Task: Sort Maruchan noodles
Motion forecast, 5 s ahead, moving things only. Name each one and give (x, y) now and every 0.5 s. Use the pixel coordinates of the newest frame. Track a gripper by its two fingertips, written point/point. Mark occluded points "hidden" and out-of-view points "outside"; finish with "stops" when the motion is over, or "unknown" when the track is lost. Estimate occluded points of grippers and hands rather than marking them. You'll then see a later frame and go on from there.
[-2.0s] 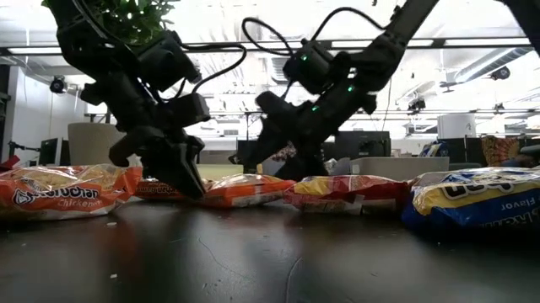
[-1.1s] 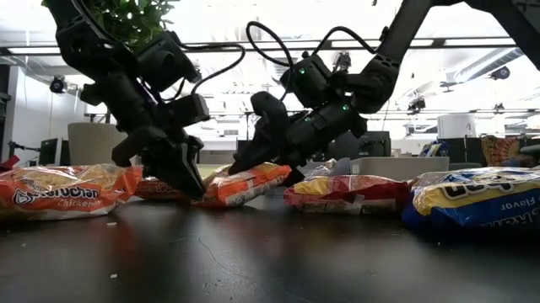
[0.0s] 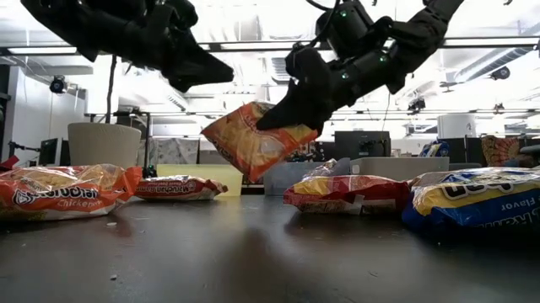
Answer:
orange noodle packet: (256, 139) (256, 138) (256, 137) (256, 137) (232, 129) (200, 119) (187, 126) (181, 140) (174, 153) (174, 158) (174, 163)
left gripper: (231, 80)/(233, 71) (238, 103)/(240, 96) (245, 124)/(246, 118) (245, 125)/(246, 121) (223, 118)/(226, 115) (194, 109)/(199, 106) (183, 116)/(188, 114) (178, 130)/(182, 129) (173, 144)/(177, 144) (170, 144)/(176, 147) (166, 144)/(176, 149)
right gripper: (256, 126)/(262, 130) (256, 125)/(261, 128) (256, 124)/(261, 127) (256, 122)/(261, 124) (269, 105)/(275, 110) (285, 84)/(293, 91) (290, 80)/(299, 88) (291, 82)/(300, 91) (293, 85)/(301, 93) stops

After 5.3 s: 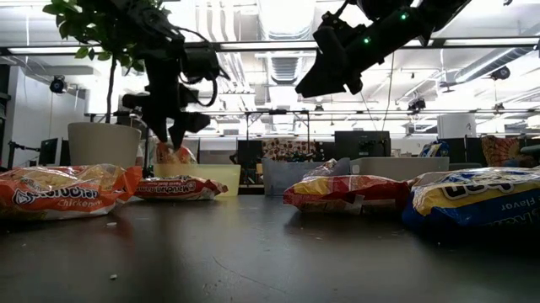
red noodle packet with white lettering: (177, 189) (177, 189) (177, 189) (178, 189) (182, 189) (186, 189) (185, 189) (192, 189) (212, 189) (227, 188) (226, 188)
left gripper: (164, 144)/(176, 151) (172, 153)/(181, 154) (177, 163)/(183, 161) (181, 176)/(185, 174) (168, 180)/(173, 178) (153, 182)/(159, 180) (156, 184)/(161, 182) (159, 189)/(165, 186) (172, 195)/(177, 192) (194, 195)/(199, 191) (213, 189)/(219, 186)
right gripper: (295, 89)/(304, 97) (296, 92)/(305, 99) (297, 94)/(305, 101) (297, 94)/(305, 101) (300, 100)/(310, 109) (300, 108)/(312, 120) (283, 118)/(301, 134) (266, 131)/(287, 151) (252, 144)/(273, 167) (247, 148)/(267, 170) (247, 144)/(267, 166)

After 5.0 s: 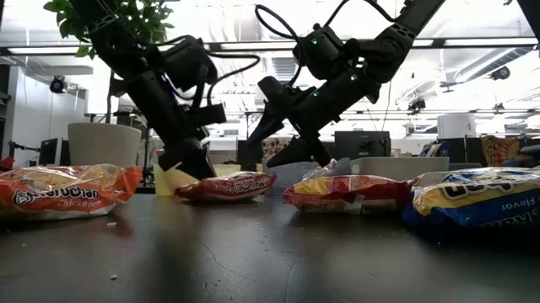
red noodle packet with white lettering: (226, 188) (228, 188) (231, 189) (242, 187) (245, 184) (245, 175) (245, 165) (261, 115) (292, 106) (302, 140) (295, 162)
left gripper: (213, 189)/(219, 186) (201, 192)/(207, 188) (190, 194)/(195, 190) (196, 201)/(201, 197) (202, 200)/(207, 196) (203, 176)/(208, 172) (204, 146)/(208, 143) (216, 76)/(219, 73) (221, 70)/(223, 67) (227, 86)/(230, 82) (234, 97)/(236, 93)
right gripper: (247, 144)/(267, 166) (249, 145)/(267, 166) (250, 147)/(268, 166) (248, 165)/(271, 185) (248, 167)/(269, 181) (248, 158)/(263, 168) (248, 146)/(256, 153) (258, 98)/(266, 102) (287, 94)/(293, 96) (298, 129)/(305, 130) (291, 150)/(298, 152)

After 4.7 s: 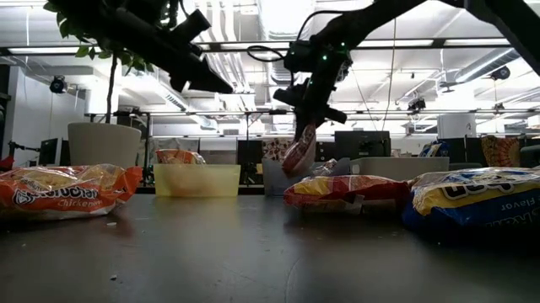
red noodle packet with white lettering: (300, 152) (292, 168) (281, 168) (274, 167) (284, 170) (290, 171) stops
red and yellow noodle packet: (348, 194) (348, 194) (348, 194) (348, 194) (348, 194) (348, 194) (348, 194) (330, 194) (298, 194) (281, 194) (264, 194)
blue and yellow noodle packet: (447, 194) (447, 194) (447, 194) (447, 194) (447, 194) (447, 194) (447, 194) (429, 194) (398, 194) (385, 194) (373, 194)
left gripper: (230, 93)/(233, 89) (236, 99)/(239, 96) (237, 98)/(240, 94) (238, 97)/(240, 93) (238, 96)/(241, 92) (239, 95)/(241, 92) (239, 94)/(242, 91) (240, 93)/(243, 89) (250, 91)/(252, 87) (273, 89)/(275, 84) (296, 86)/(298, 81)
right gripper: (296, 141)/(303, 142) (288, 157)/(295, 158) (265, 150)/(277, 151) (251, 146)/(267, 147) (266, 116)/(278, 121) (291, 88)/(300, 95) (357, 105)/(363, 110) (419, 167)/(424, 167) (413, 180)/(419, 180) (403, 169)/(408, 169) (392, 157)/(397, 158)

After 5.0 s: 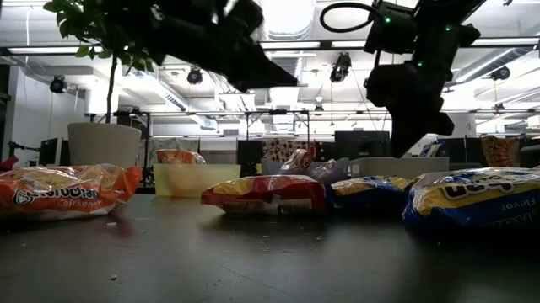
blue and yellow noodle packet: (373, 194) (373, 194) (373, 194) (373, 194) (374, 193) (375, 193) (374, 192) (370, 186) (356, 177) (340, 157) (359, 119)
left gripper: (296, 86)/(298, 81) (315, 117)/(318, 111) (334, 147)/(337, 142) (350, 177)/(354, 170) (353, 191)/(357, 184) (352, 196)/(357, 189) (352, 196)/(357, 189) (352, 196)/(356, 189) (337, 180)/(341, 174) (319, 152)/(322, 148) (293, 66)/(295, 60)
right gripper: (392, 157)/(397, 158) (388, 158)/(397, 163) (384, 158)/(396, 168) (378, 162)/(394, 175) (369, 162)/(389, 180) (367, 162)/(387, 182) (364, 174)/(388, 184) (344, 159)/(374, 179) (341, 154)/(360, 169) (335, 138)/(344, 146) (353, 107)/(360, 111)

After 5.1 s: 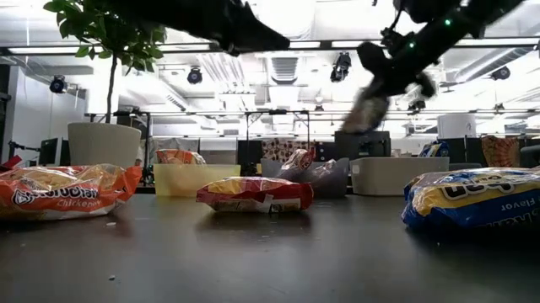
blue and yellow noodle packet: (365, 113) (408, 140) (408, 151) (400, 150) (402, 163) (400, 170) (398, 171) (398, 173) (398, 175) hidden hidden
left gripper: (288, 49)/(290, 42) (291, 50)/(294, 44) (291, 51)/(294, 45) (291, 51)/(294, 45) (291, 51)/(294, 45) (291, 52)/(293, 46) (290, 55)/(292, 49) (290, 56)/(292, 50) (289, 57)/(292, 51) stops
right gripper: (359, 102)/(365, 106) (402, 130)/(408, 130) (400, 146)/(406, 146) (394, 142)/(400, 142) (395, 156)/(402, 157) (390, 161)/(401, 162) (385, 157)/(403, 155) (390, 158)/(403, 157) (397, 162)/(403, 162) (394, 170)/(399, 170) (391, 168)/(396, 168)

